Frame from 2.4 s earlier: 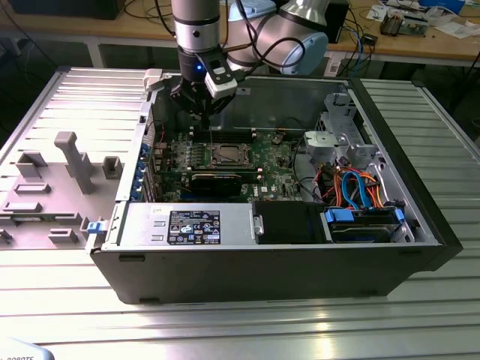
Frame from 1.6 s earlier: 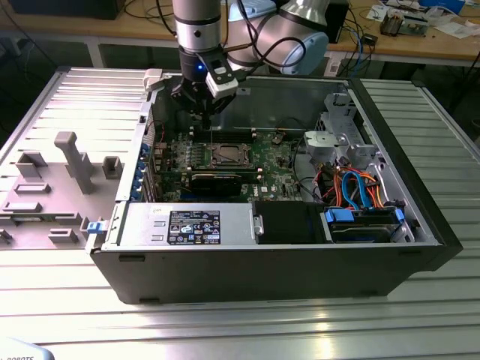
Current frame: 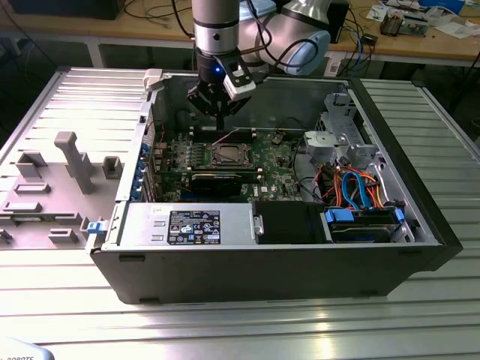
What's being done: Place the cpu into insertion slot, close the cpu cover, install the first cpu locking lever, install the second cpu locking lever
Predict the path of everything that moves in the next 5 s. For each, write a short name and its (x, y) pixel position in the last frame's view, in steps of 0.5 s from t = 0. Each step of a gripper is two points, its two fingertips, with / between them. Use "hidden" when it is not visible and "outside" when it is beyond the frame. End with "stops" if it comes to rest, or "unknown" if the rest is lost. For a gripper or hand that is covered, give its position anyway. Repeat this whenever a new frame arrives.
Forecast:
gripper: (220, 129)/(220, 129) (220, 132)/(220, 132) (221, 132)/(220, 132) (222, 133)/(222, 133) (223, 134)/(222, 134) (224, 133)/(223, 133) (225, 134)/(225, 134) (227, 134)/(226, 134) (235, 138)/(235, 138) (236, 142)/(236, 142) (236, 142)/(236, 142)

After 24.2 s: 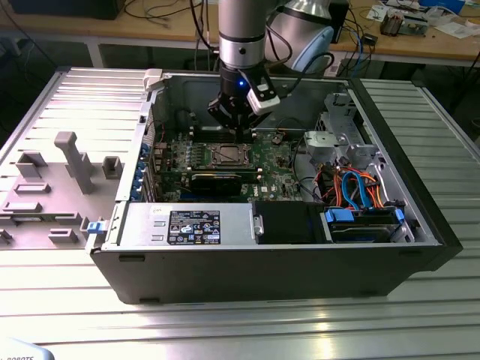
gripper: (239, 143)/(239, 143) (239, 150)/(239, 150) (238, 151)/(238, 151) (238, 151)/(237, 151) (237, 151)/(237, 151) (236, 151)/(236, 151) (236, 150)/(236, 150) (236, 151)/(236, 151) stops

